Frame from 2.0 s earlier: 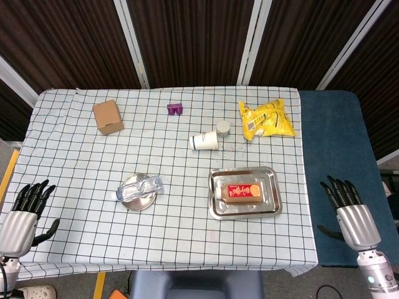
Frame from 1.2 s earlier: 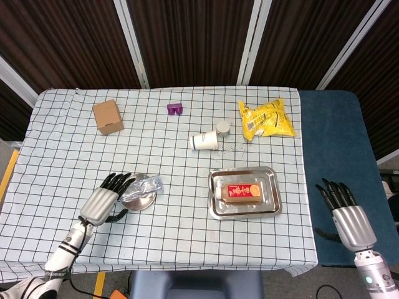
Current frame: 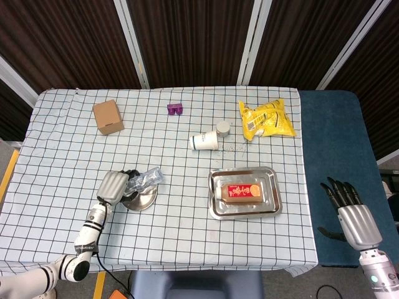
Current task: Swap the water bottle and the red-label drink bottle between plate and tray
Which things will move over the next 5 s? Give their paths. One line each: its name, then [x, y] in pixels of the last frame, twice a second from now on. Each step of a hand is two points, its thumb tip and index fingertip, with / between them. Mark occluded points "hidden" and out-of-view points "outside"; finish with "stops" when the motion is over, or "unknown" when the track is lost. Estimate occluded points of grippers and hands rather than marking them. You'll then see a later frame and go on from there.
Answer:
clear water bottle: [141, 181] [157, 158] [173, 156] [179, 159] stops
red-label drink bottle: [240, 193] [240, 193] [240, 193] [240, 193] [240, 193] [240, 193] [240, 193] [239, 194] [221, 202] [181, 216] [168, 222]
left robot hand: [136, 193]/[138, 173] [152, 169]/[155, 150] [168, 165]/[174, 147] [172, 168]/[182, 147] [161, 176]/[173, 149] [118, 195]/[127, 166] [78, 208]/[81, 176] [77, 207]/[78, 175] [75, 205]/[76, 173] [71, 204]/[70, 172] [70, 204]/[69, 171]
right robot hand: [319, 228]/[320, 183] [322, 225]/[327, 181] [329, 221]/[335, 177] [330, 222]/[337, 177] [316, 226]/[318, 181] [280, 222]/[273, 181] [251, 210]/[242, 175] [241, 207]/[236, 178] [216, 215]/[210, 188] [183, 227]/[170, 200] [180, 222]/[161, 188]

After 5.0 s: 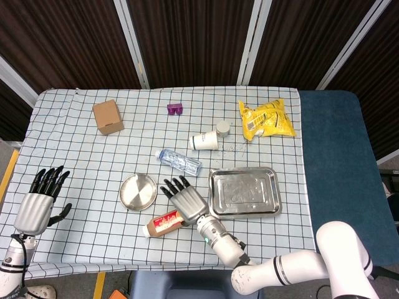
clear water bottle: [179, 162] [179, 162] [179, 162] [179, 163] [181, 171] [177, 160] [238, 170] [255, 189] [251, 195] stops
left robot hand: [70, 204]/[69, 171] [72, 205]/[73, 173] [71, 203]/[72, 171] [69, 202]/[69, 170] [69, 202]/[69, 171] [70, 203]/[70, 171] [71, 205]/[72, 173] [75, 207]/[77, 175] [78, 210]/[81, 178] [101, 220]/[107, 188] [150, 240]/[163, 209]
right robot hand: [180, 222]/[161, 188] [189, 184]/[182, 146] [181, 180]/[177, 143] [176, 182]/[173, 150] [176, 180]/[175, 154] [171, 169]/[170, 143] [233, 181]/[225, 155] [253, 199]/[242, 173] [249, 207]/[236, 177] [262, 209]/[249, 171] [292, 208]/[289, 166]

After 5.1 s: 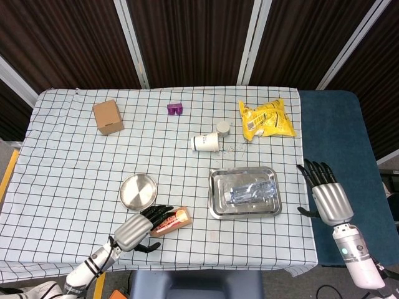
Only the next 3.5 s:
red-label drink bottle: [168, 222] [168, 222] [169, 219] [164, 205] [144, 189] [135, 192] stops
left robot hand: [160, 244]/[174, 214] [166, 236]/[180, 208] [167, 231]/[179, 205] [162, 217]/[174, 191] [142, 200]/[153, 176] [129, 206]/[142, 179] [131, 202]/[142, 173] [77, 208]/[79, 175]
right robot hand: [298, 208]/[297, 165] [304, 207]/[304, 164] [306, 207]/[307, 164] [306, 208]/[306, 165] [300, 210]/[299, 167] [297, 213]/[295, 170] [300, 216]/[297, 173] [325, 231]/[327, 188]

